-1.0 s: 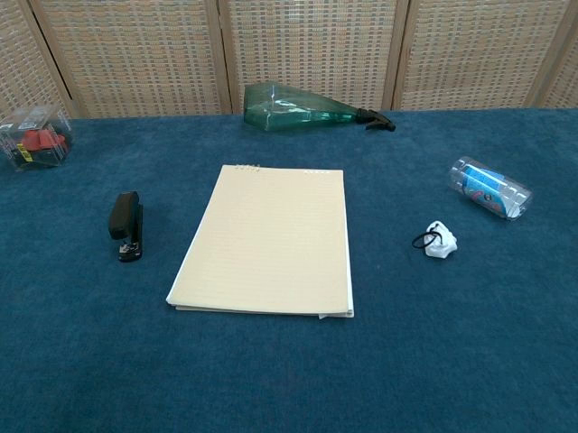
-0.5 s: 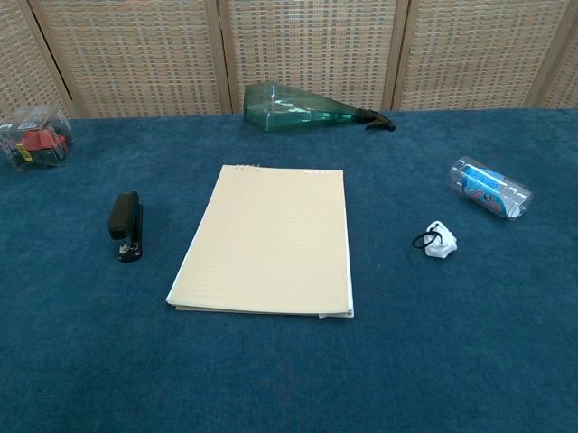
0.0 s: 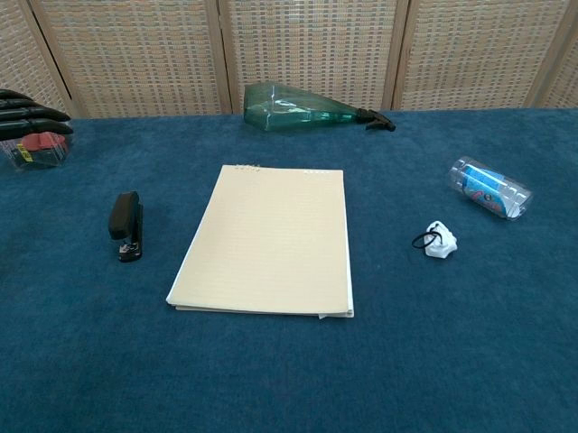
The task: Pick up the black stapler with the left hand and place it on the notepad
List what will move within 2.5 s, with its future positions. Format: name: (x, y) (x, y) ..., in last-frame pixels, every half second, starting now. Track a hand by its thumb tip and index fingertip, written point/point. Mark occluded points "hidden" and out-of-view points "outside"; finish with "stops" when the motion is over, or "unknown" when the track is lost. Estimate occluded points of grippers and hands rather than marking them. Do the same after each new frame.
black stapler: (127, 226) (127, 226) (135, 221) (160, 185) (227, 200) (241, 237)
left robot hand: (0, 186)/(72, 131) (93, 244)/(176, 189) (134, 237)/(154, 215) (164, 204)/(171, 188) (227, 214)/(238, 201) (230, 247)/(317, 241)

